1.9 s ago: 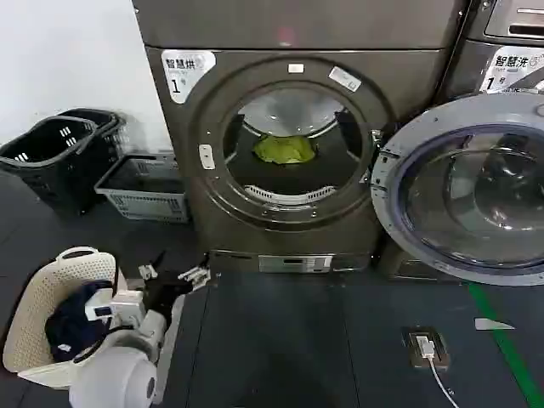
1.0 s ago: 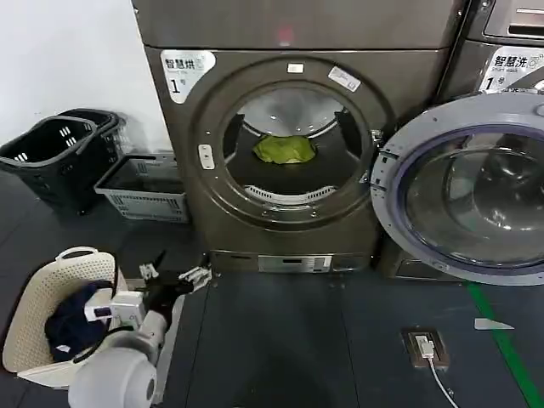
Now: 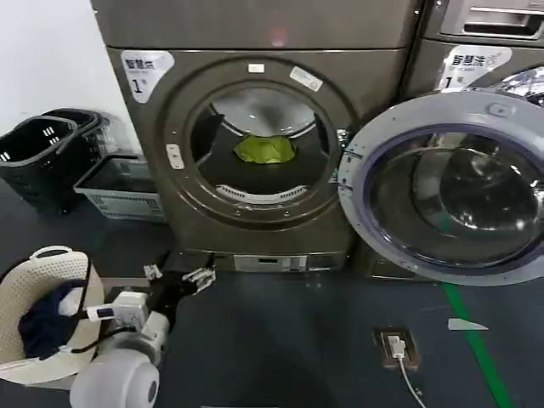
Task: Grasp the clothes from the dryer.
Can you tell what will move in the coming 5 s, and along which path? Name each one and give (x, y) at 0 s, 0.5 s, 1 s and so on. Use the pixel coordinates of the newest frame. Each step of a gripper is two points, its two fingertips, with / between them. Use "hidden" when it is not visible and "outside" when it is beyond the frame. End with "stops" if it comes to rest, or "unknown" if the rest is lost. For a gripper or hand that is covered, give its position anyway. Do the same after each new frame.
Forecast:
green cloth: (264, 150) (255, 150) (244, 150) (244, 150) (242, 151) (242, 156) (241, 160) (242, 166) (242, 172) (240, 178) (237, 187)
black two-finger gripper: (169, 249)/(212, 253) (169, 249)/(213, 253) (169, 248)/(214, 251) (173, 247)/(217, 250) (173, 246)/(218, 250) (175, 246)/(219, 249) (177, 246)/(221, 249) (179, 246)/(223, 250) stops

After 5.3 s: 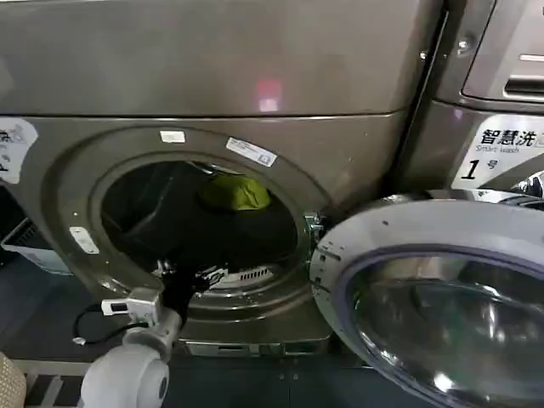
green cloth: (235, 193) (235, 207) (231, 217) hidden hidden hidden hidden hidden hidden hidden hidden
black two-finger gripper: (182, 245)/(226, 253) (183, 245)/(227, 253) (182, 245)/(227, 254) (182, 246)/(226, 254) (182, 245)/(227, 254) (185, 241)/(227, 248) (191, 240)/(229, 247) (197, 244)/(232, 249) (201, 256)/(233, 261) (204, 269)/(234, 273) (205, 279)/(234, 282)

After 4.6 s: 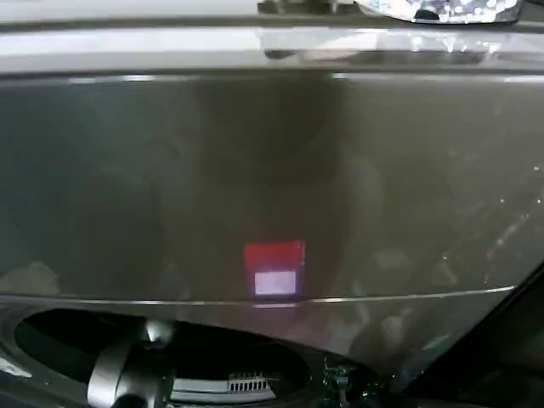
black two-finger gripper: (204, 272)/(234, 275) (206, 280)/(234, 283) (212, 285)/(230, 286) (217, 282)/(228, 284) (220, 278)/(225, 279) (215, 268)/(220, 269) (212, 259)/(217, 260) (211, 251)/(216, 252) (211, 247)/(216, 247) stops

